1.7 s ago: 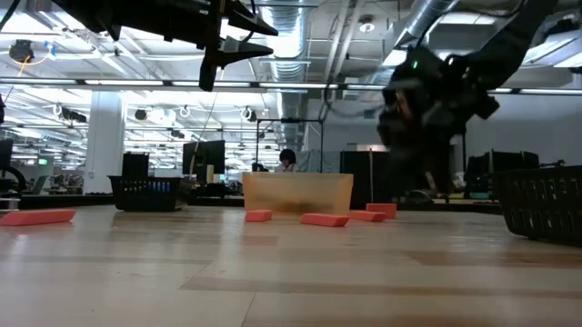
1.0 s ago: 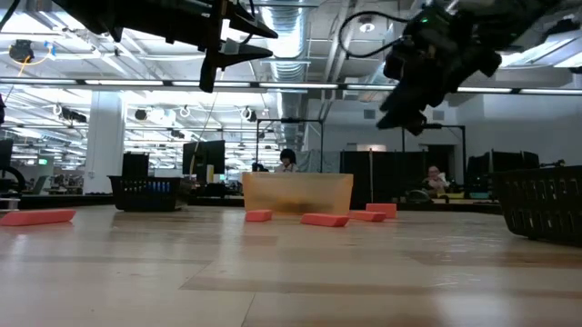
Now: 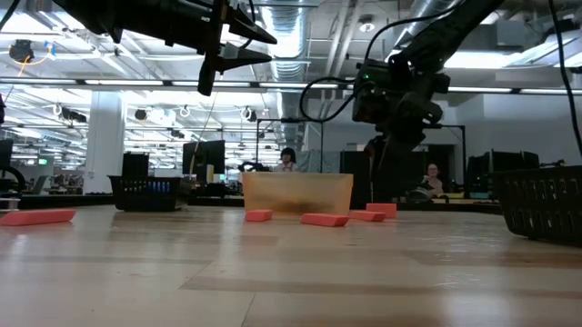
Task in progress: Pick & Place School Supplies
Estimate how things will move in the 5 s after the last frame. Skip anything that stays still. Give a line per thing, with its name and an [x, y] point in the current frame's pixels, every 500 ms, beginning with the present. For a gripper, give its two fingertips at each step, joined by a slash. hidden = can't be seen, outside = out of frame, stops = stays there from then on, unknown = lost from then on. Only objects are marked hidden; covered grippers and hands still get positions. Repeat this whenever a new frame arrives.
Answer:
pink eraser: [381, 211] [381, 211] [381, 211] [381, 211] [382, 212] [390, 203] [426, 123] [528, 140] [553, 179] [569, 221] [572, 230]
robot's right gripper: [380, 173]/[372, 181] [379, 174]/[371, 181] [381, 198]/[374, 204] [382, 197]/[375, 204] [388, 212]/[383, 216] [393, 204]/[392, 205] [431, 125]/[430, 127] [546, 142]/[544, 146] [578, 187]/[574, 193] [511, 56]/[499, 98] [399, 121]/[399, 122]

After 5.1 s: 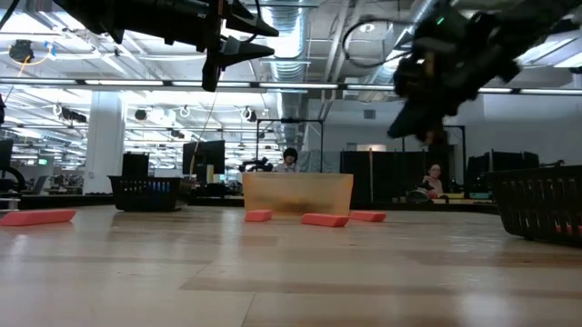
robot's right gripper: [387, 136]/[387, 136] [362, 190]/[362, 190] [364, 205]/[364, 205] [372, 212]/[372, 212] [378, 216]/[378, 216] [384, 223]/[384, 223] [390, 228]/[390, 228] [393, 232]/[393, 232] [412, 213]/[412, 213] [399, 159]/[407, 168] [364, 158]/[376, 166]

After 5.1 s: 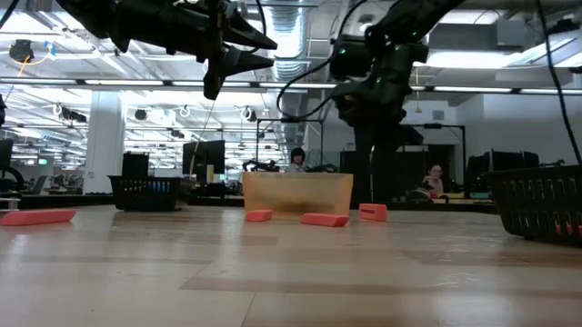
pink eraser: [373, 213] [373, 213] [373, 213] [373, 213] [371, 213] [371, 202] [376, 174] [460, 104] [567, 163] [571, 211] [572, 221]
robot's right gripper: [361, 165]/[373, 171] [361, 177]/[376, 183] [362, 183]/[379, 188] [362, 192]/[382, 199] [363, 222]/[382, 226] [373, 226]/[377, 227] [376, 174]/[380, 175] [460, 109]/[464, 111] outside outside [429, 75]/[436, 84]

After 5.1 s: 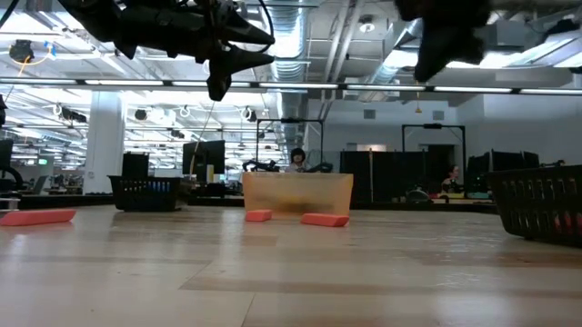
robot's left gripper: [275, 59]/[276, 43] [274, 66]/[275, 51] [238, 56]/[239, 43] [202, 24]/[201, 10] [197, 34]/[196, 20] [195, 45]/[194, 31] [194, 51]/[194, 37] stops
robot's right gripper: [416, 82]/[417, 84] [336, 137]/[336, 137] [337, 151]/[337, 151] [324, 182]/[324, 182] [328, 198]/[328, 198] [335, 208]/[335, 208] [332, 215]/[332, 215] [339, 221]/[339, 221] [322, 202]/[322, 202] [330, 209]/[330, 209] [331, 209]/[331, 209]

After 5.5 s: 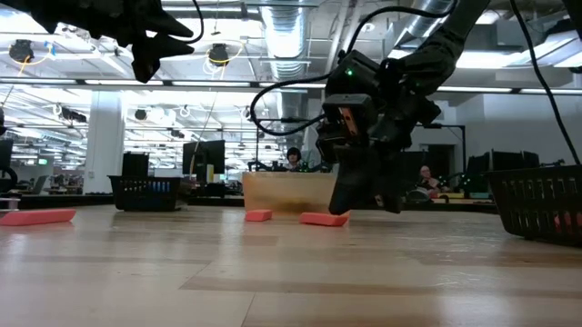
robot's right gripper: [335, 215]/[335, 215] [340, 219]/[340, 219] [345, 223]/[345, 223] [319, 202]/[319, 202] [328, 209]/[328, 209] [314, 212]/[314, 212] [322, 219]/[322, 219] [340, 230]/[340, 230] [344, 232]/[344, 232] [335, 183]/[335, 183] [334, 115]/[344, 131]

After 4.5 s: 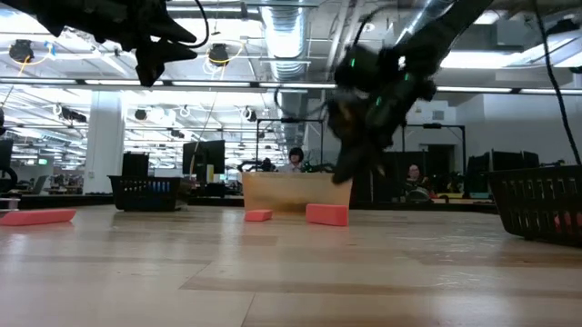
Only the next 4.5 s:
robot's left gripper: [198, 56]/[197, 43] [199, 52]/[198, 39] [194, 41]/[191, 26] [192, 43]/[188, 28] stops
robot's right gripper: [335, 183]/[335, 183] [334, 115]/[344, 131] [303, 140]/[326, 163] [323, 175]/[346, 187] [325, 179]/[347, 190] [314, 176]/[336, 188] [284, 112]/[302, 129] [306, 109]/[323, 118] [300, 167]/[320, 175] [314, 196]/[334, 202]

